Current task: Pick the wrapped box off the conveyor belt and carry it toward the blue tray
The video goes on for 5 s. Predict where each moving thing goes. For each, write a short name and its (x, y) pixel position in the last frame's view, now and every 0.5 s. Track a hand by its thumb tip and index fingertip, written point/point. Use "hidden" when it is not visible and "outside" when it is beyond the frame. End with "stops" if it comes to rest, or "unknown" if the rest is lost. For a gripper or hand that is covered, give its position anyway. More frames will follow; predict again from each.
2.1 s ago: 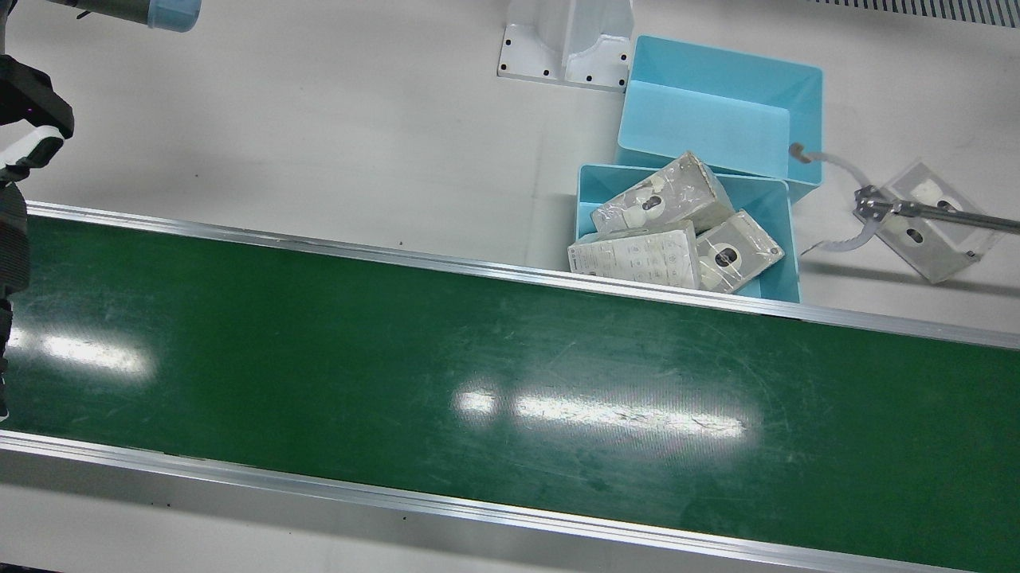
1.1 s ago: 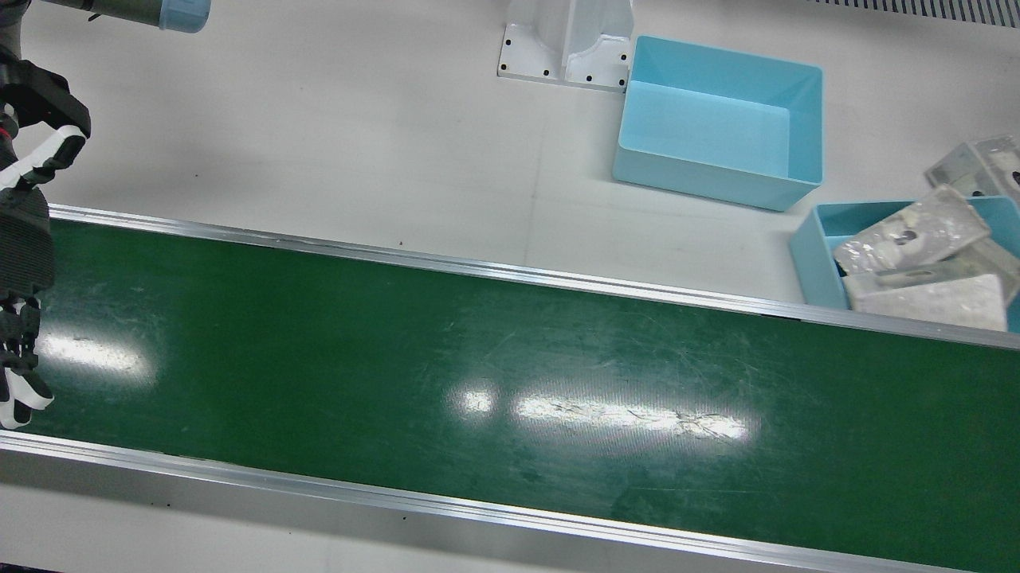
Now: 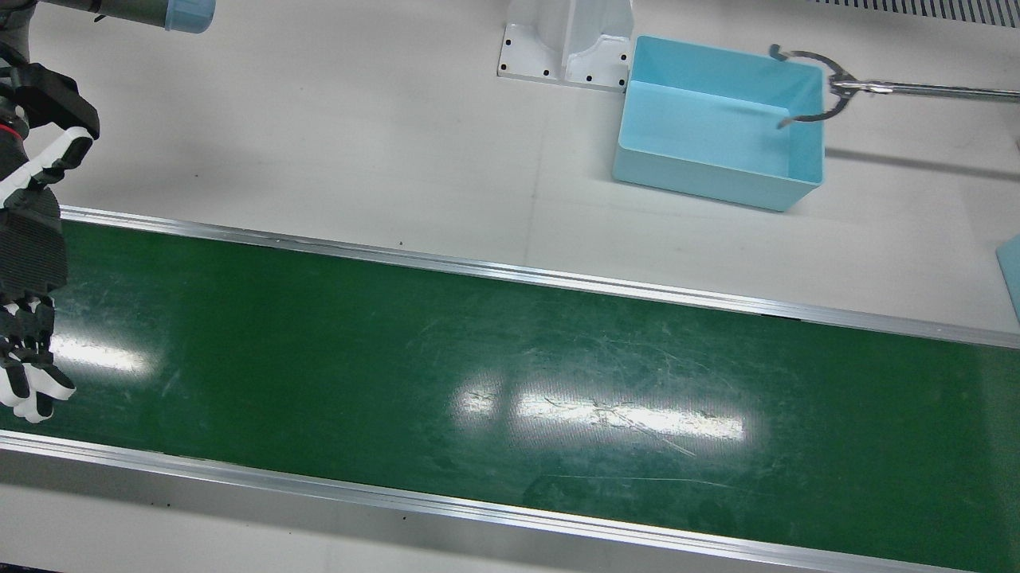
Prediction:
plastic-wrapped white box: hidden hidden hidden hidden hidden (1011, 485) (999, 487) (985, 479) (967, 470) (942, 464) (918, 458)
blue plastic tray: (1014, 277) (1014, 277) (1014, 277) (1014, 277) hidden hidden hidden hidden (984, 125) (964, 137) (944, 148)
blue plastic tray: (720, 123) (712, 169) (704, 216) (696, 258) stops
metal reacher tool: (896, 89) (895, 71) (893, 53) (892, 38) (886, 54) (883, 62) stops
small wrapped tissue pack: hidden hidden hidden hidden hidden hidden hidden hidden (988, 316) (953, 314) (919, 312)
five-fingered robot hand: (86, 132)/(73, 390) (97, 138)/(89, 389) (107, 143)/(104, 389) (116, 148)/(118, 388) stops

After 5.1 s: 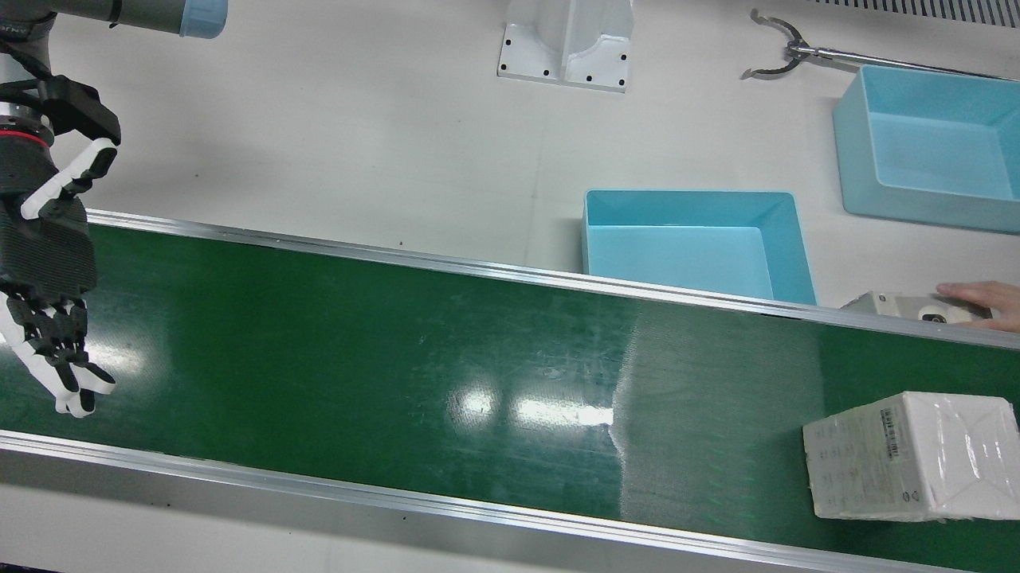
plastic-wrapped white box: (915, 457) (873, 451) (831, 444) (790, 438) (747, 432) (703, 425) (658, 419) (615, 413) (571, 407) (526, 401) (480, 395)
blue plastic tray: (942, 150) (942, 150) (942, 150) (942, 150) (942, 150) (942, 150) (941, 150) (917, 146) (895, 143) (882, 140) (868, 137)
metal reacher tool: (883, 62) (883, 62) (883, 62) (883, 62) (883, 62) (931, 54) (1000, 43) (972, 67) (945, 90) (923, 109) (901, 127)
five-fingered robot hand: (112, 143)/(113, 387) (188, 188)/(184, 415) (265, 233)/(255, 443) (342, 277)/(326, 472) (383, 258)/(377, 464) (407, 254)/(405, 461) (424, 260)/(423, 462) (447, 287)/(439, 470) (468, 311)/(453, 480) (478, 313)/(458, 494) (487, 315)/(463, 508)

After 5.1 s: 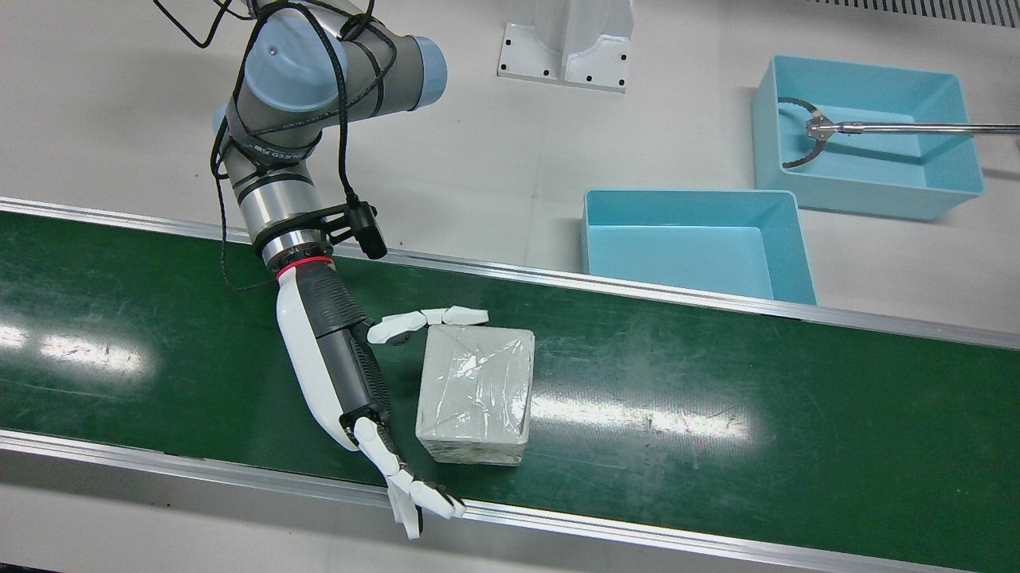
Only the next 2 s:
plastic-wrapped white box: (475, 395) (513, 318) (551, 240) (621, 184) (681, 150)
blue plastic tray: (867, 137) (809, 136) (750, 135) (711, 134) (688, 134)
metal reacher tool: (899, 129) (869, 138) (839, 147) (839, 117) (848, 86)
five-fingered robot hand: (488, 315)/(464, 509) (521, 241)/(509, 422) (554, 167)/(555, 334) (625, 118)/(625, 264) (687, 91)/(682, 218)

